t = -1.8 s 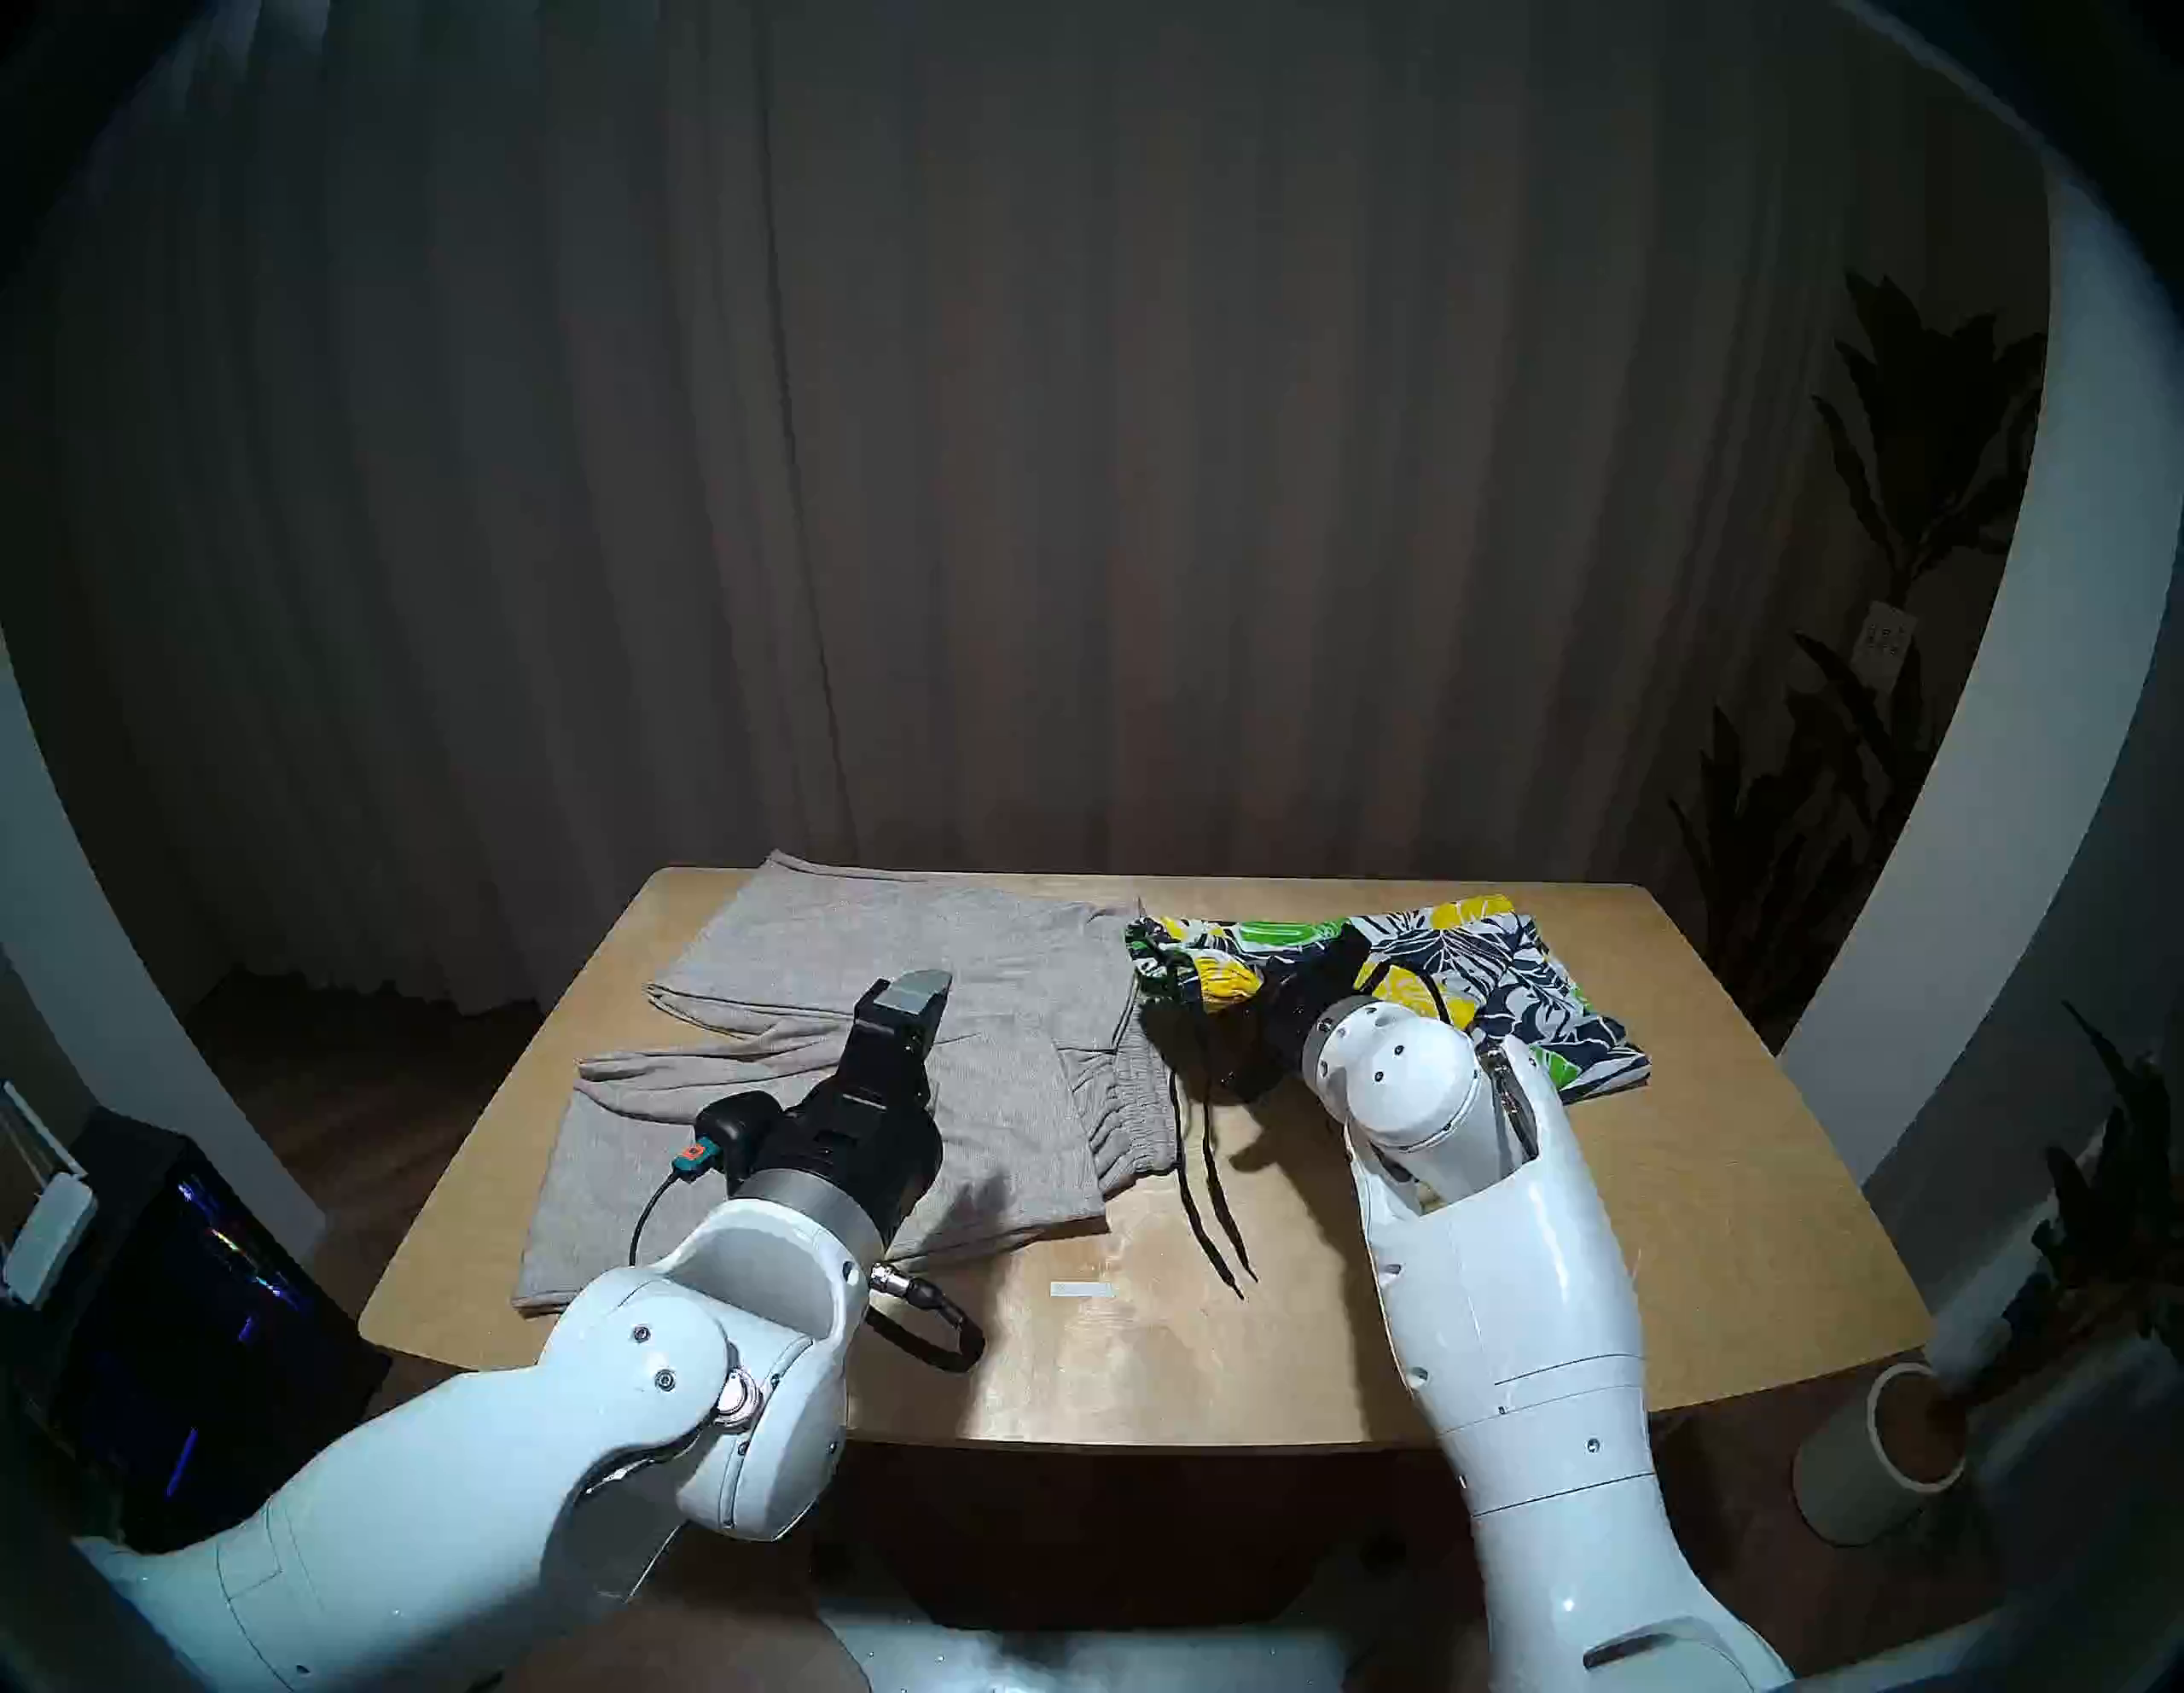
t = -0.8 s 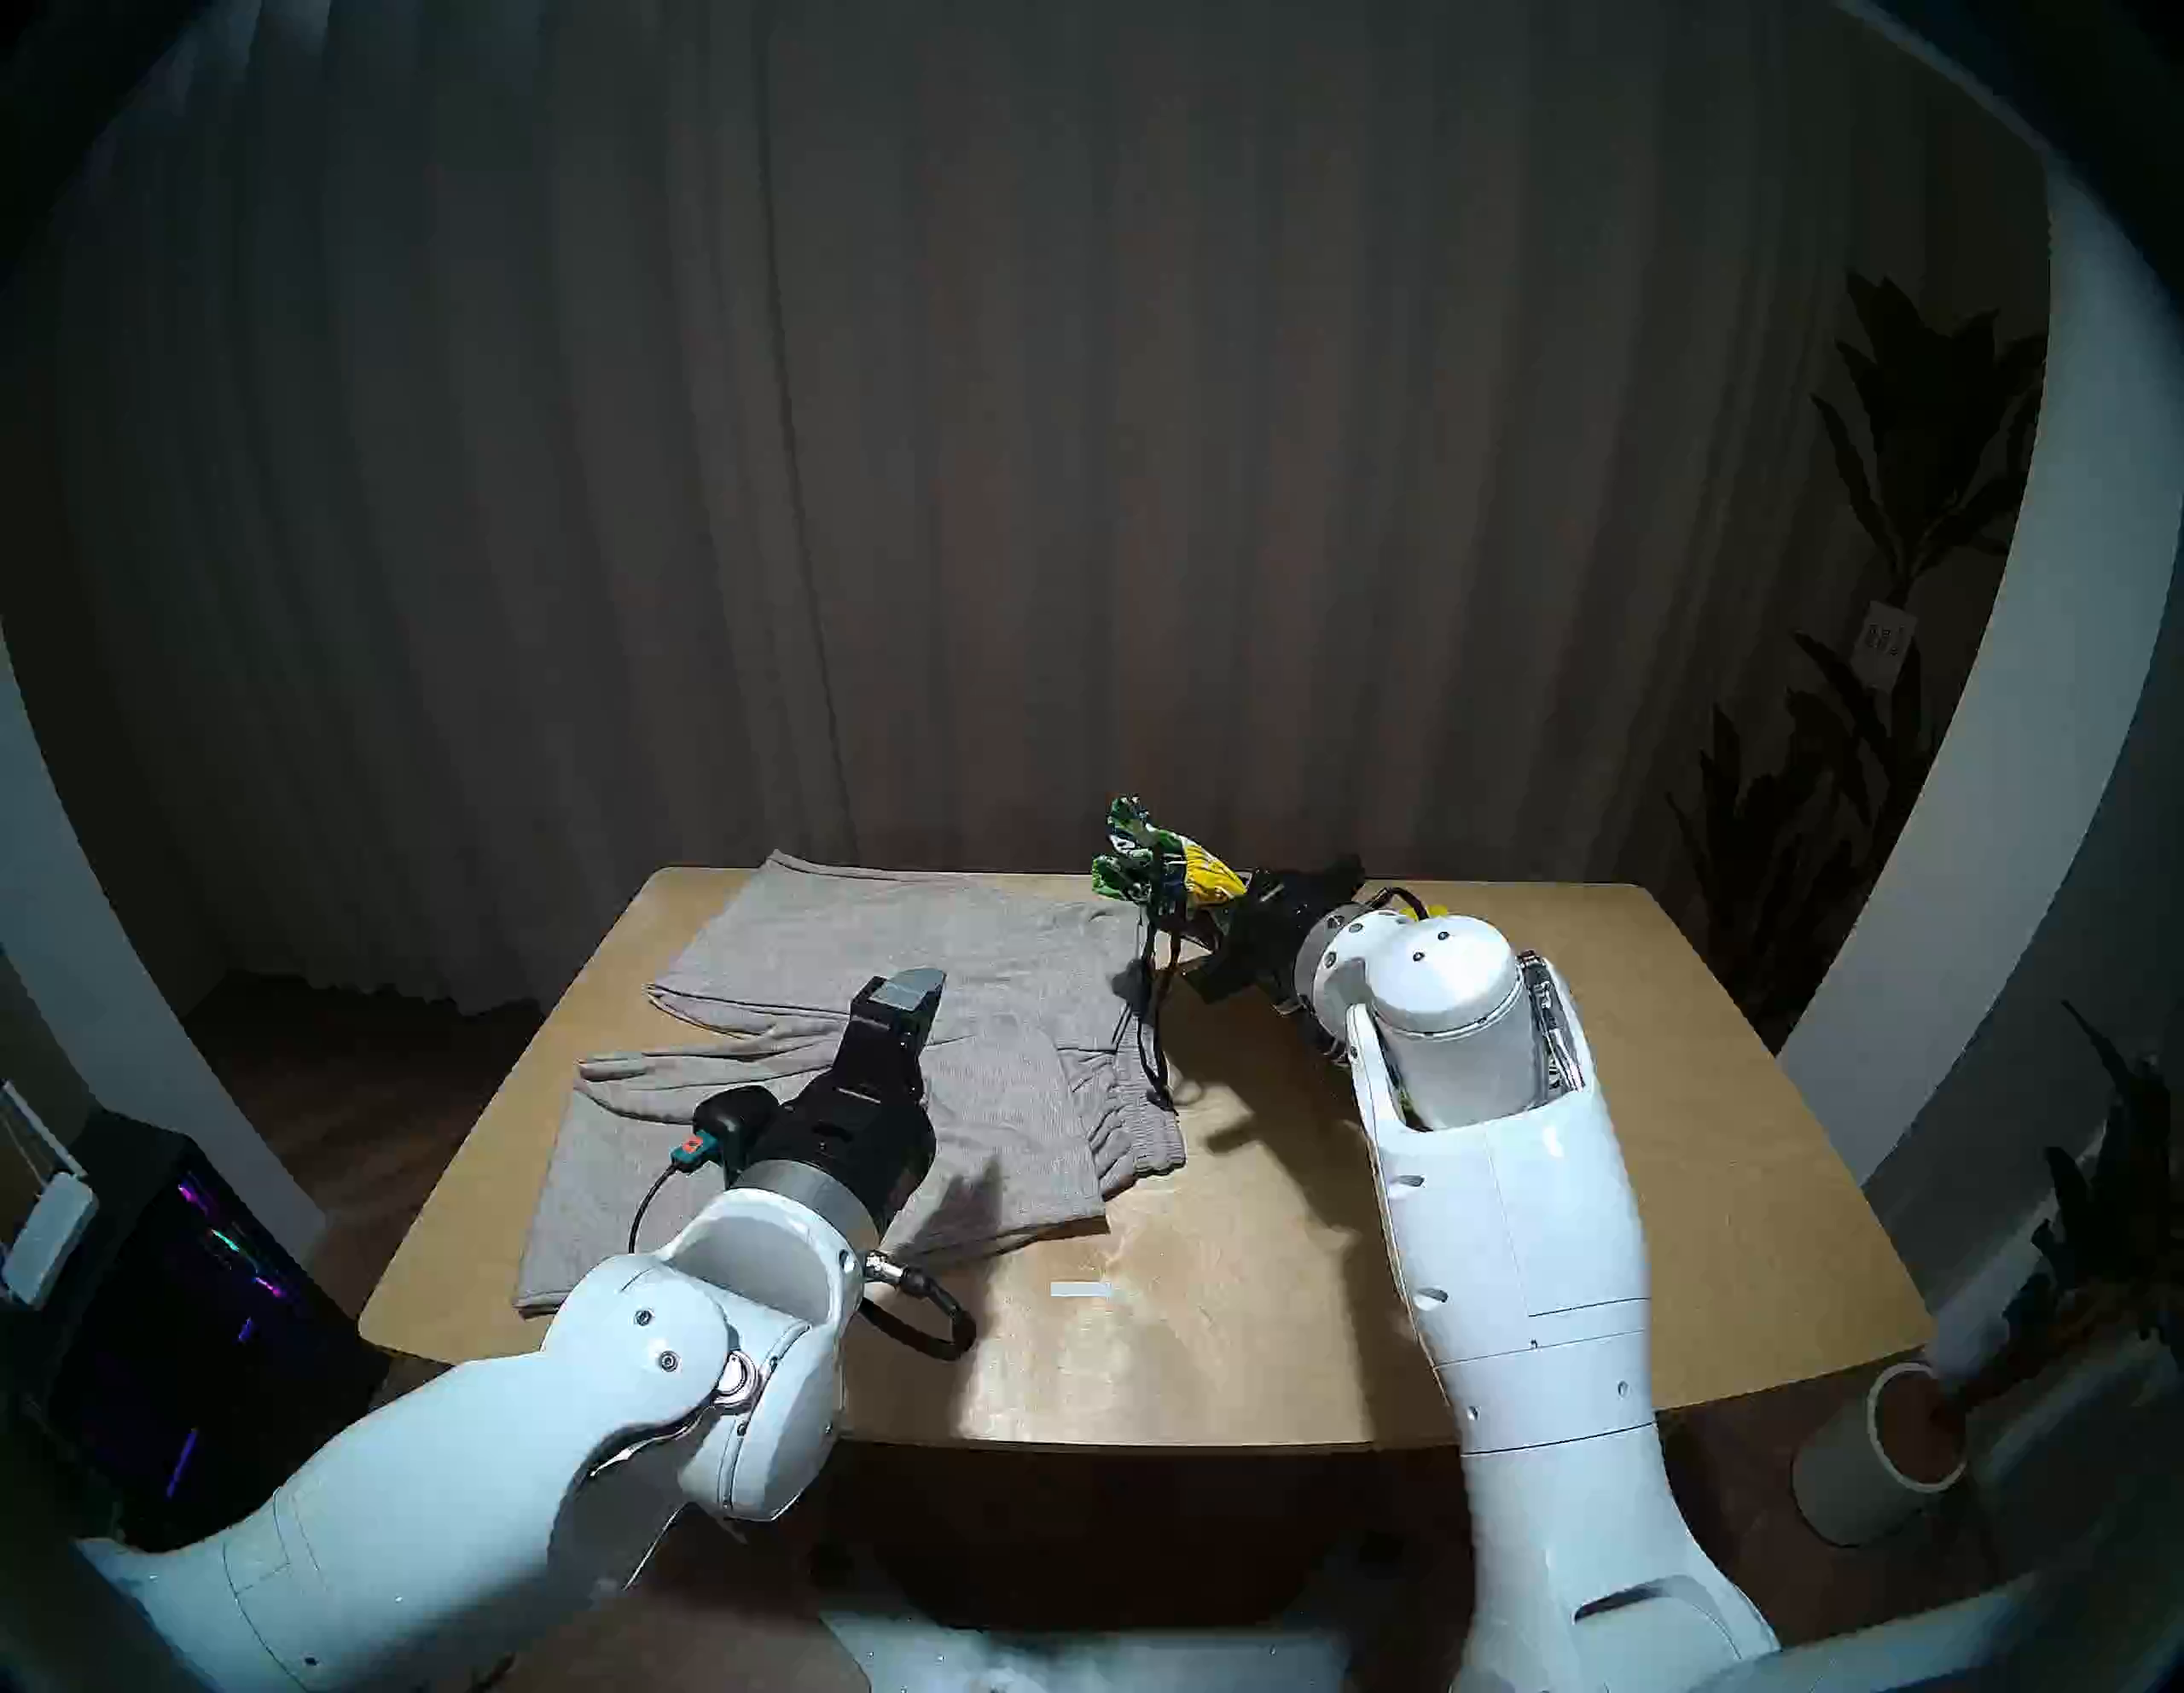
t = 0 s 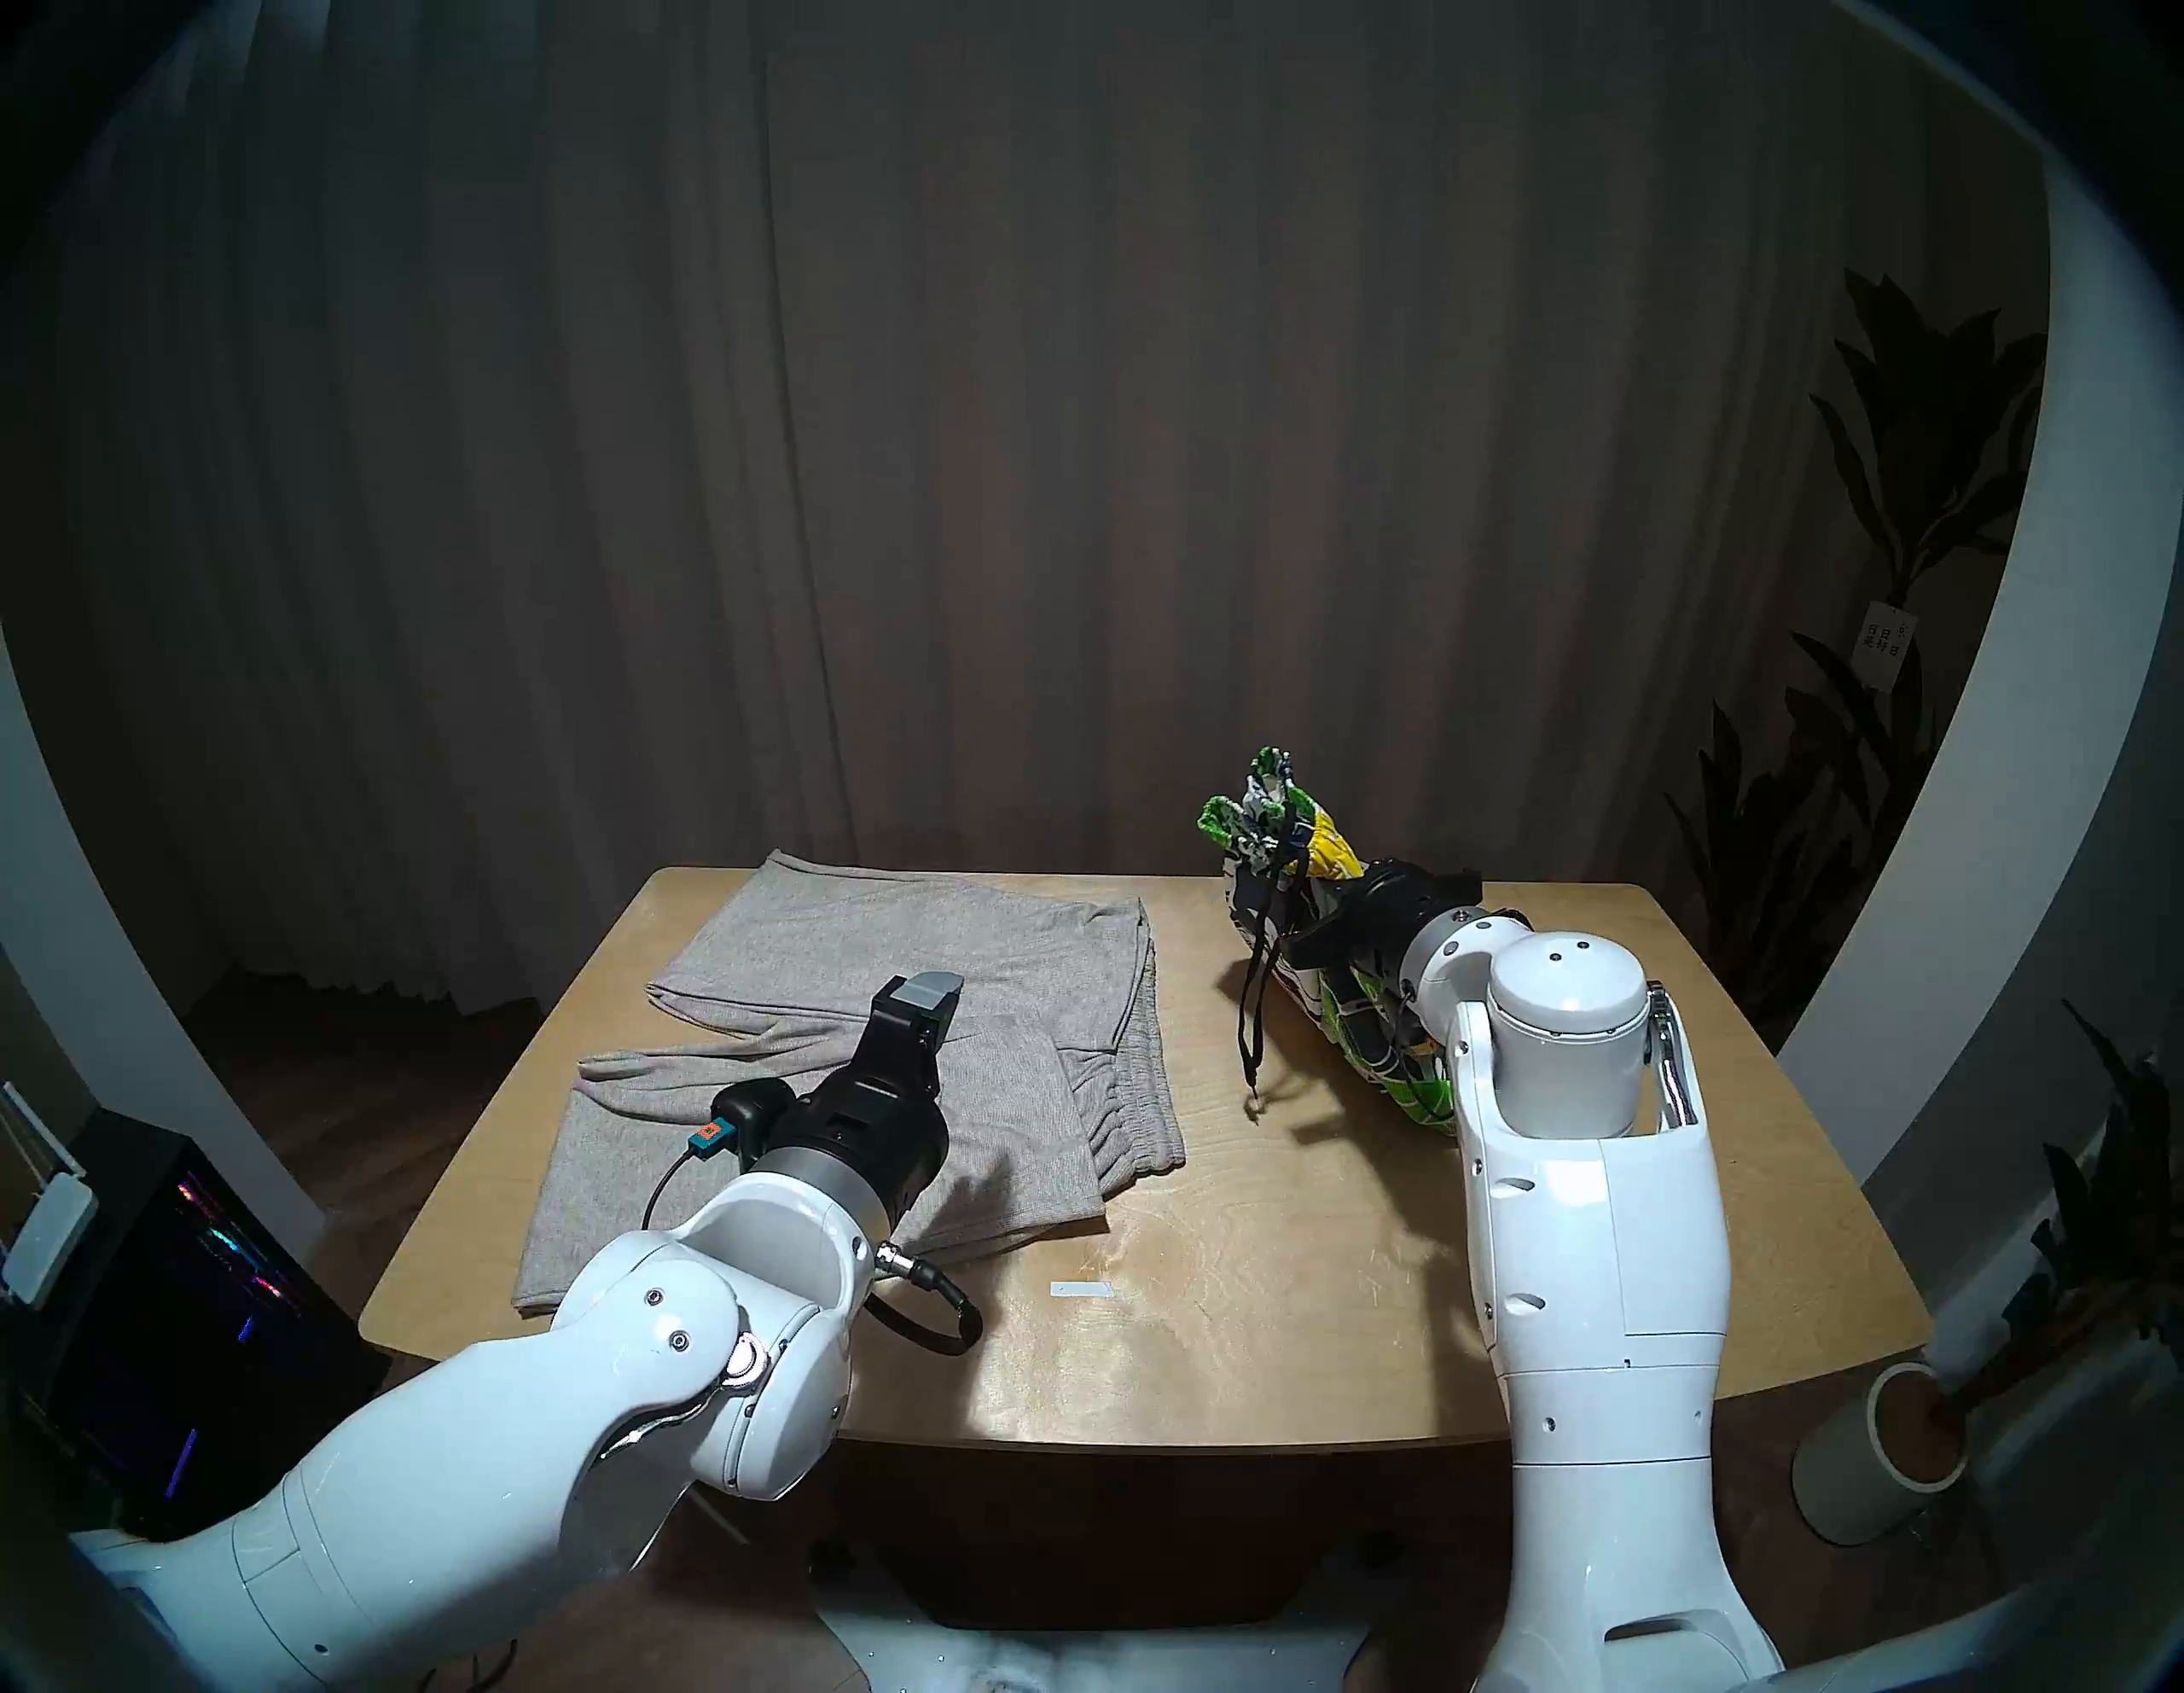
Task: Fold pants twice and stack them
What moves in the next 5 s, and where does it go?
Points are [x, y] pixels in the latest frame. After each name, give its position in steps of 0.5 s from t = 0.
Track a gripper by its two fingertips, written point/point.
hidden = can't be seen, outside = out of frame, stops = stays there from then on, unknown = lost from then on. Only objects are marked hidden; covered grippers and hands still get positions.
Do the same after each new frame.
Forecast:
floral patterned shorts: [1365, 962] [1403, 966] [1413, 987] [1413, 997] [1413, 1007] [1421, 1015] [1428, 1022] stops
robot's left gripper: [945, 1081]/[962, 985] [953, 1080]/[972, 985] [984, 1099]/[1007, 1005] [1010, 1100]/[1035, 1007] [1031, 1105]/[1056, 1011] [1047, 1113]/[1073, 1019] [1056, 1123]/[1082, 1029] [1063, 1129]/[1088, 1035] [1052, 1144]/[1074, 1049] [1035, 1142]/[1055, 1048] [986, 1138]/[1001, 1046]
robot's right gripper: [1308, 865]/[1312, 863] [1389, 856]/[1393, 855] [1432, 894]/[1436, 894] [1427, 910]/[1430, 909] [1438, 922]/[1441, 921] [1431, 950]/[1502, 892] [1476, 1014]/[1536, 948] [1545, 1016]/[1588, 935] [1582, 1012]/[1587, 917] [1576, 930]/[1537, 850] [1548, 917]/[1484, 870]

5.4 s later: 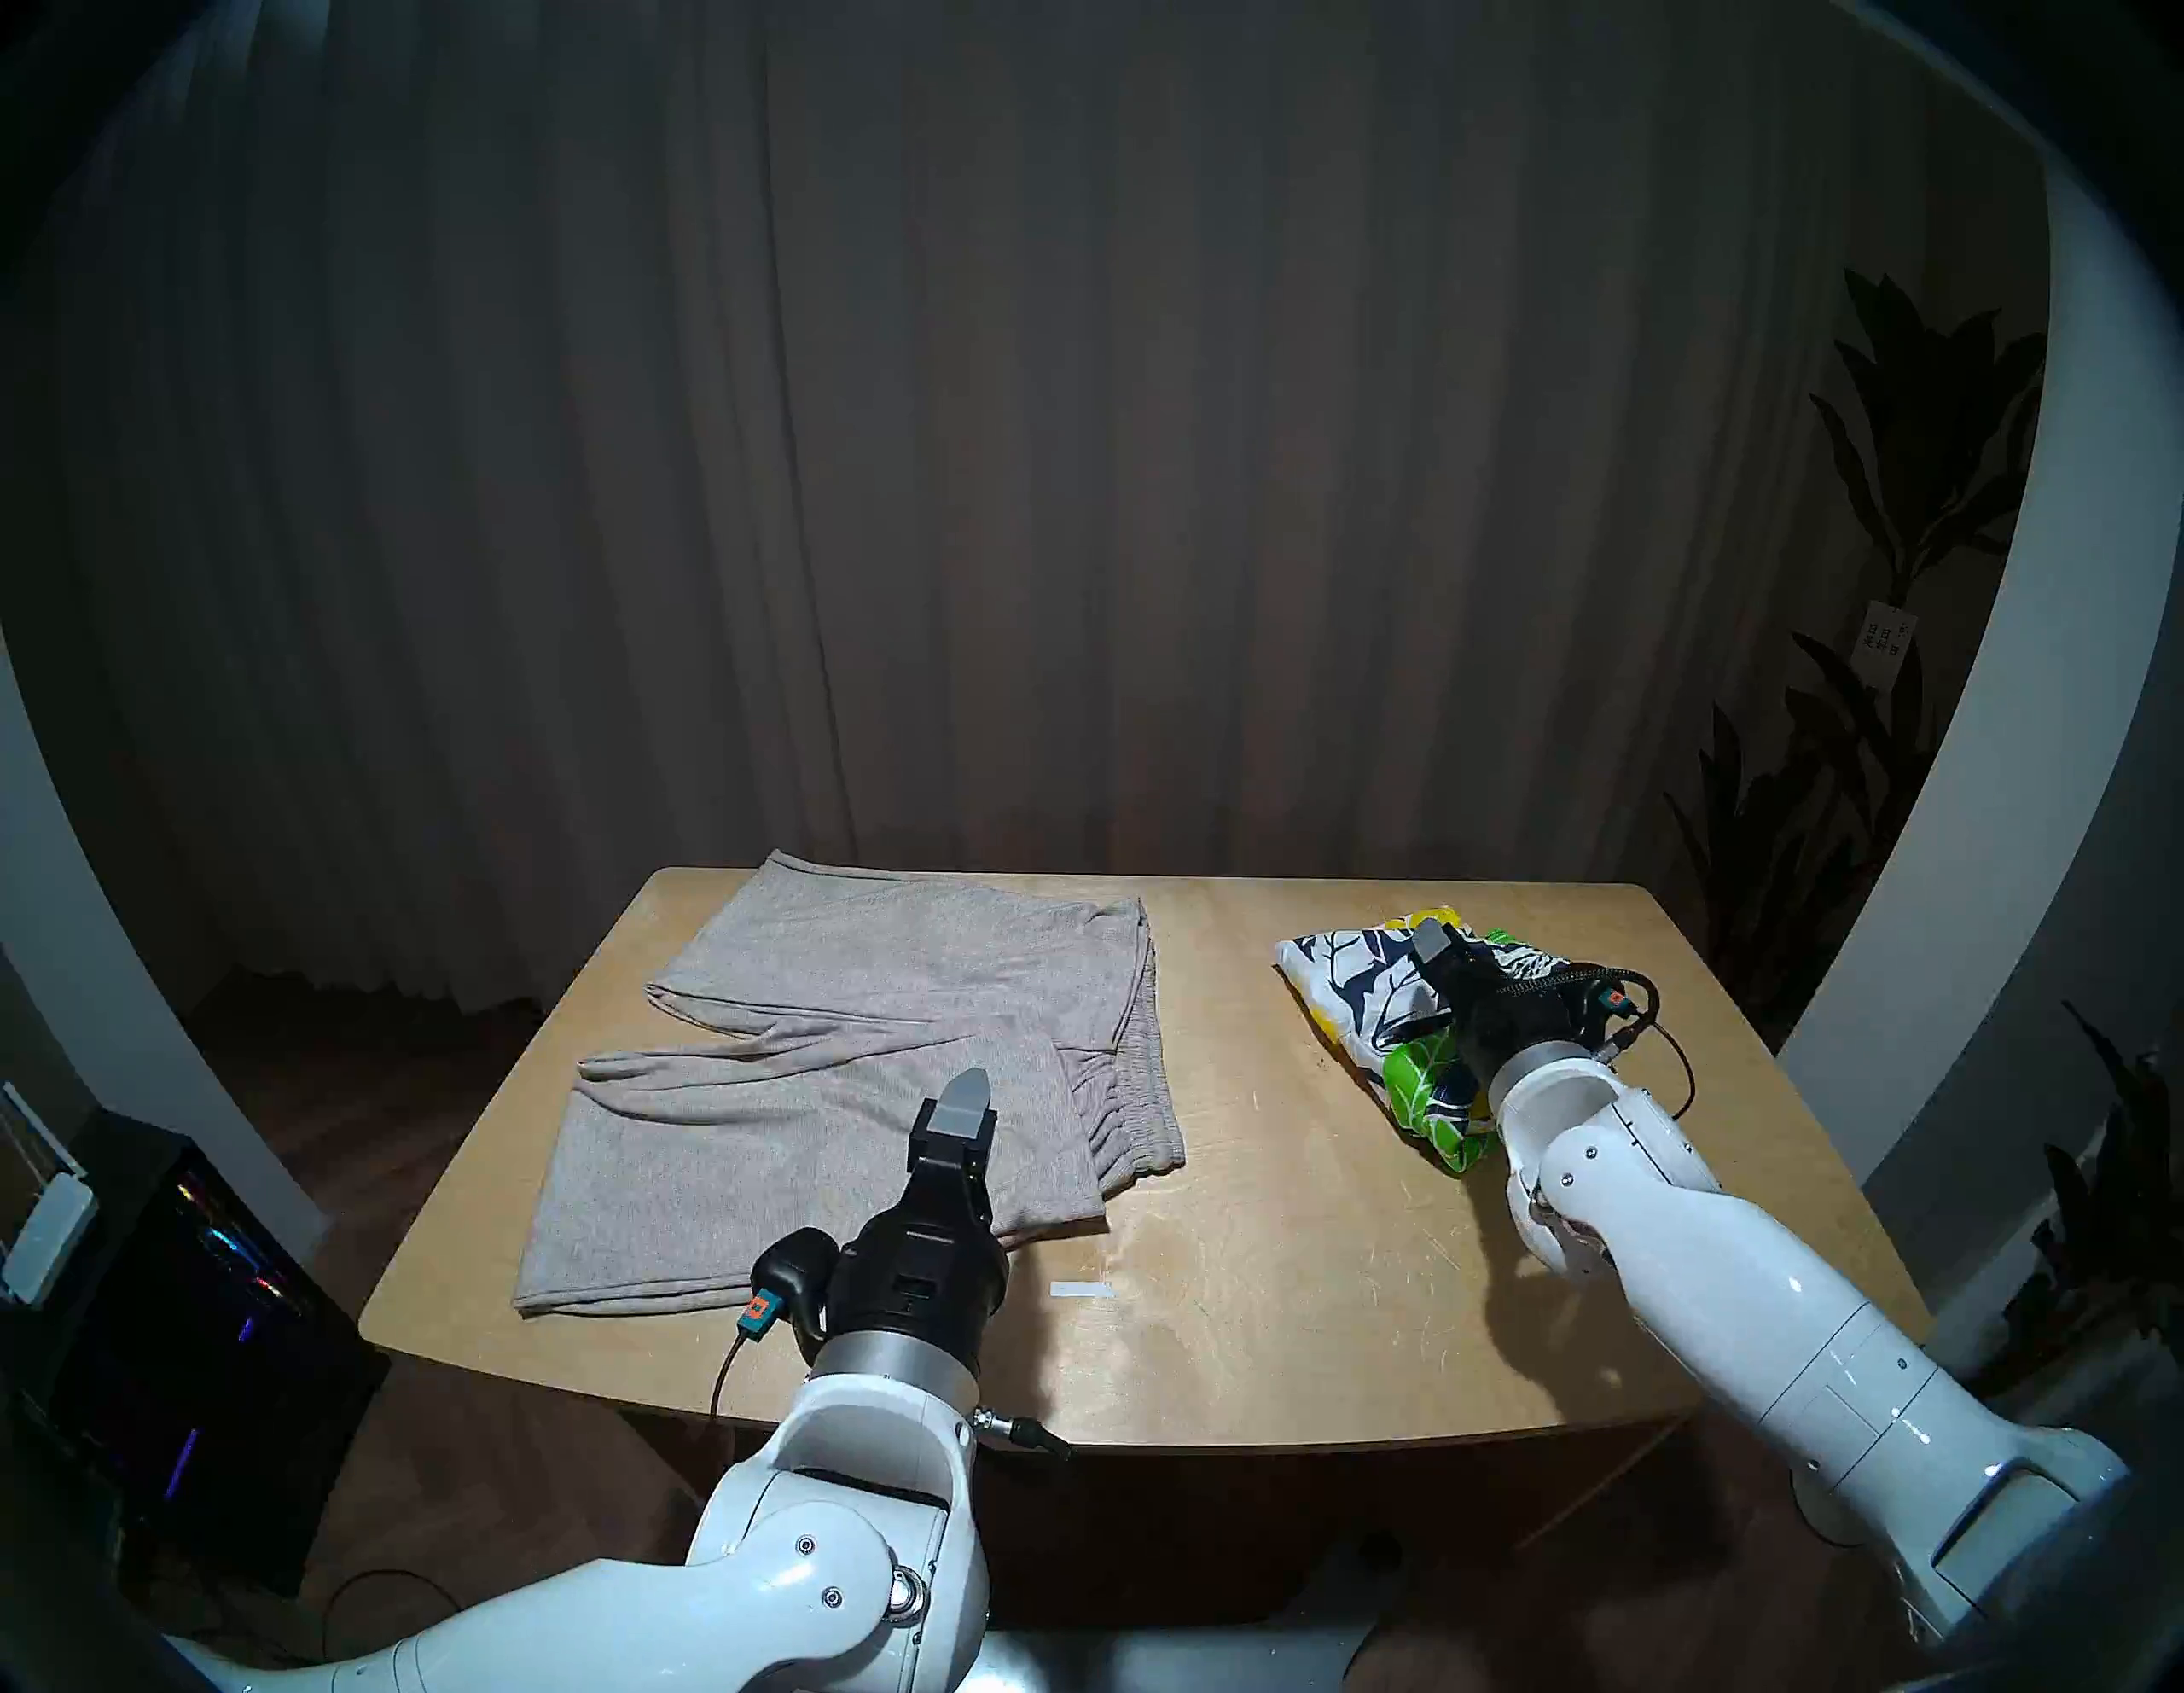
floral patterned shorts: [1440, 1031] [1436, 1036] [1410, 1045] [1370, 1048] stops
robot's left gripper: [971, 1171]/[982, 1079] [962, 1189]/[966, 1096] [952, 1195]/[954, 1102] [929, 1209]/[932, 1117] [915, 1202]/[915, 1109] [876, 1213]/[870, 1119] [815, 1236]/[792, 1140] [747, 1286]/[727, 1193] [673, 1305]/[657, 1212] [658, 1326]/[640, 1229] [637, 1330]/[625, 1230]
robot's right gripper: [1472, 977]/[1421, 921] [1457, 1029]/[1408, 962] [1377, 1087]/[1328, 1017] [1319, 1088]/[1271, 1016] [1317, 1019]/[1269, 946] [1281, 1096]/[1235, 1014] [1238, 1133]/[1210, 1033] [1182, 1209]/[1160, 1107] [1137, 1208]/[1119, 1105] [1119, 1221]/[1102, 1116] [1093, 1243]/[1075, 1139]

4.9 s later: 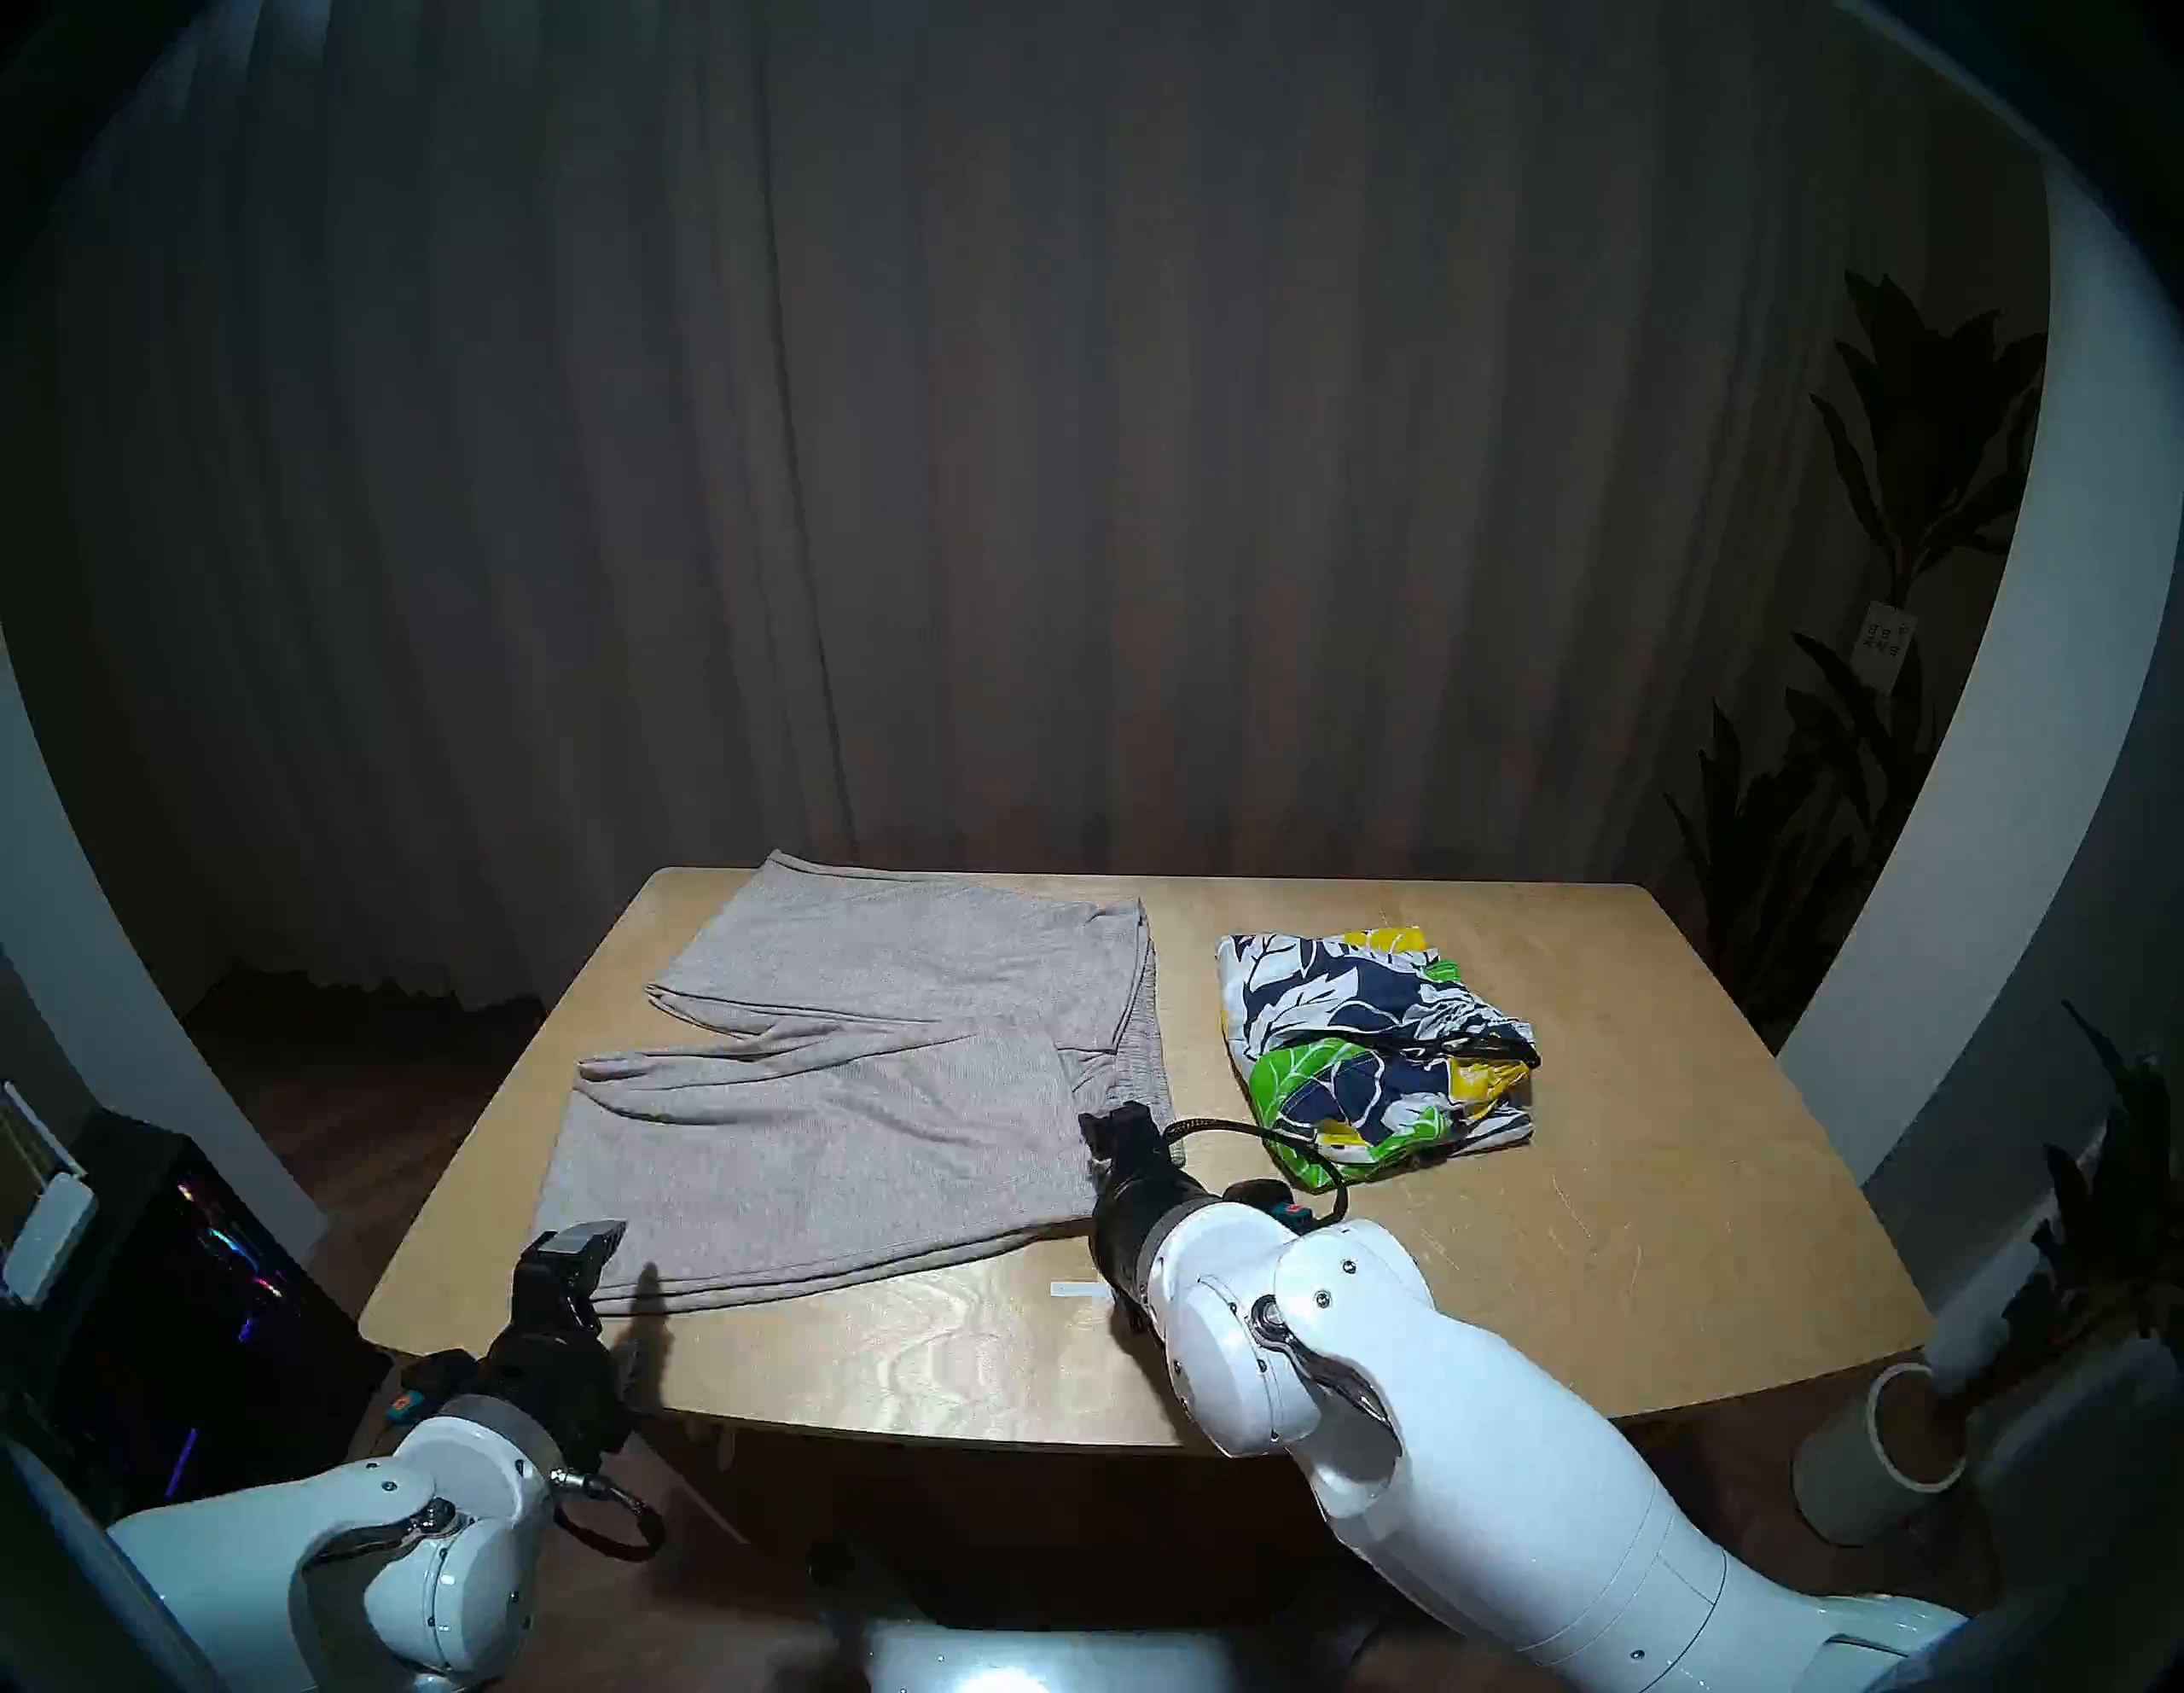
gray pants: [860, 1085] [860, 1085] [860, 1085] [863, 1085] [867, 1090] [873, 1095] [884, 1120] [895, 1145] [900, 1134] [908, 1085] [904, 1055]
robot's left gripper: [644, 1330]/[630, 1230] [624, 1324]/[618, 1225] [633, 1307]/[635, 1212] [638, 1277]/[638, 1189] [646, 1282]/[646, 1234] [654, 1267]/[654, 1264] [658, 1316]/[658, 1313] [650, 1337]/[650, 1334] [644, 1329]/[643, 1326] [660, 1210]/[660, 1206] [667, 1126]/[667, 1123]
robot's right gripper: [1100, 1237]/[1082, 1132] [1077, 1237]/[1057, 1136] [1070, 1221]/[1051, 1121] [1051, 1202]/[1033, 1109] [1043, 1185]/[1039, 1164] [1054, 1192]/[1053, 1187] [1074, 1226]/[1073, 1221] [1083, 1251]/[1081, 1247] [1095, 1239]/[1094, 1234] [1109, 1171]/[1108, 1166] [1102, 1108]/[1101, 1104]

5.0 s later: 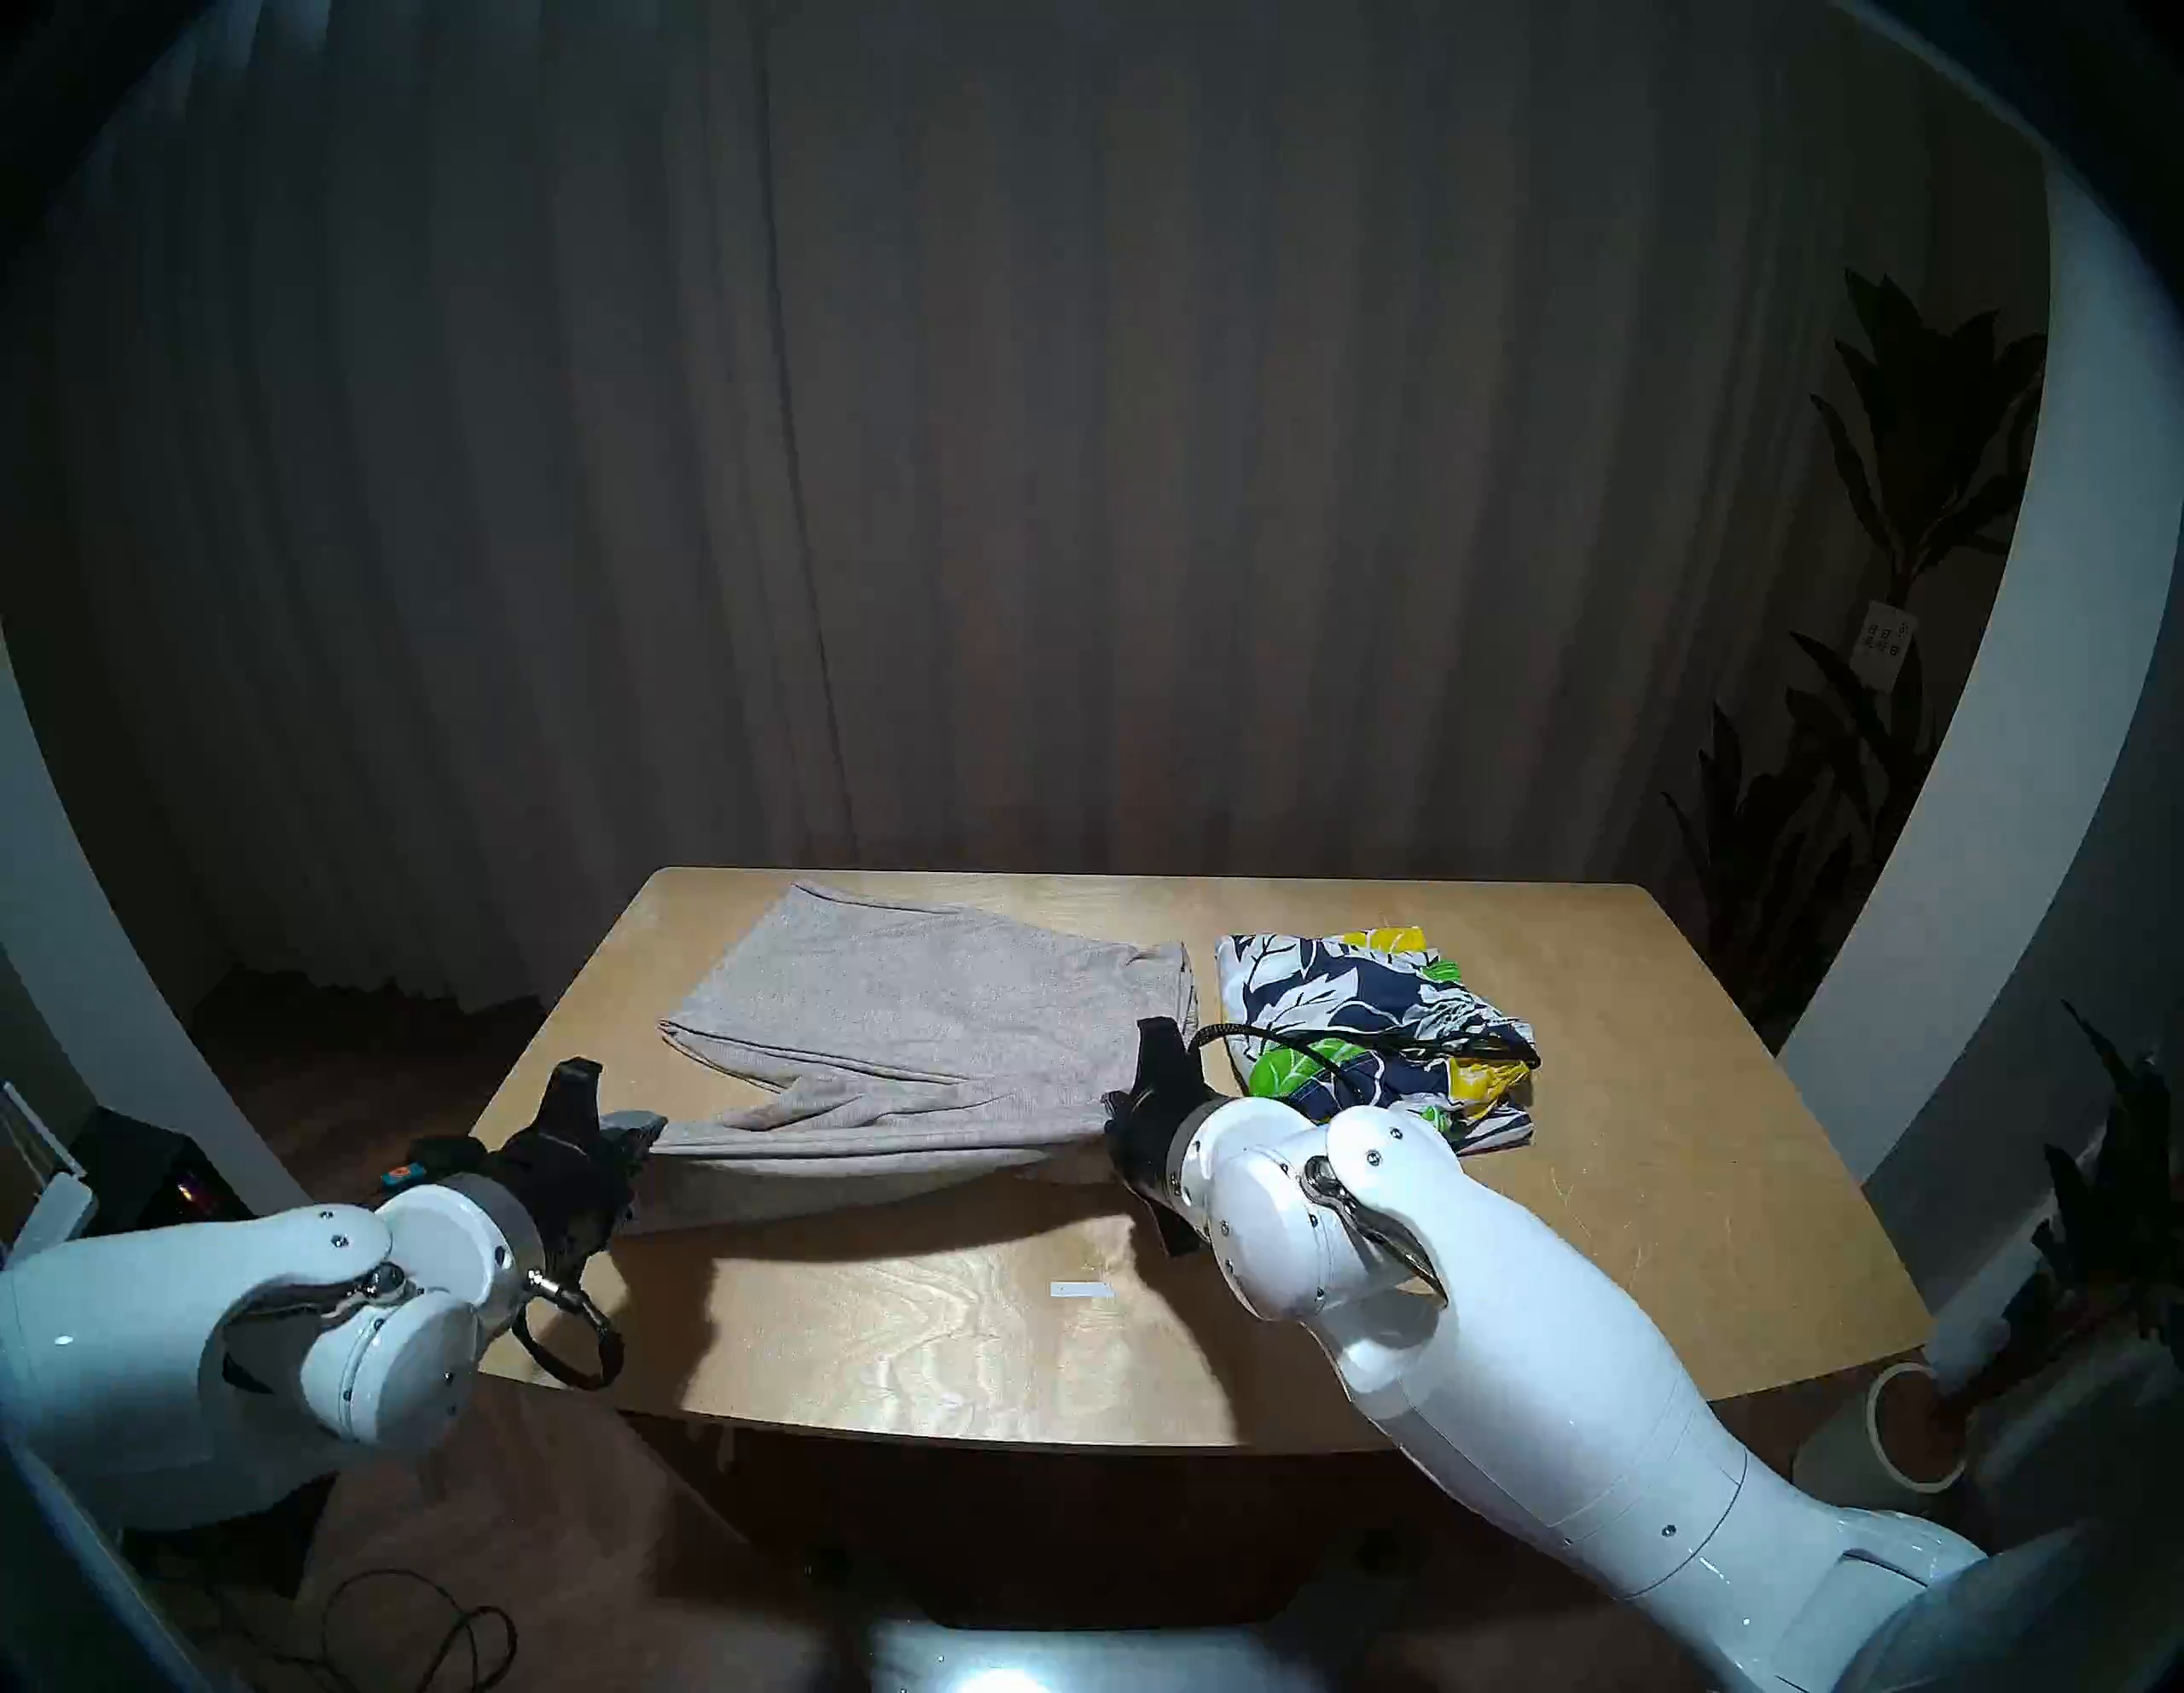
gray pants: [904, 1055] [894, 1041] [888, 1034] [891, 1035] [893, 1038] [891, 1038] [891, 1037] [897, 1034] [911, 1029] [929, 1023] [948, 1015]
robot's left gripper: [667, 1126]/[667, 1123] [659, 1040]/[660, 1037] [648, 982]/[649, 979] [662, 990]/[663, 987] [654, 988]/[655, 985] [636, 1003]/[636, 1000] [638, 995]/[638, 992] [642, 998]/[642, 995] [653, 988]/[652, 985] [677, 956]/[676, 953] [705, 924]/[704, 921]
robot's right gripper: [1102, 1108]/[1101, 1104] [1089, 1058]/[1089, 1053] [1074, 1020]/[1073, 1016] [1062, 1027]/[1062, 1023] [1052, 1040]/[1051, 1036] [1047, 1031]/[1047, 1027] [1048, 1024]/[1048, 1019] [1048, 1017]/[1048, 1013] [1049, 1017]/[1048, 1013] [1056, 1013]/[1056, 1008] [1072, 987]/[1072, 983]

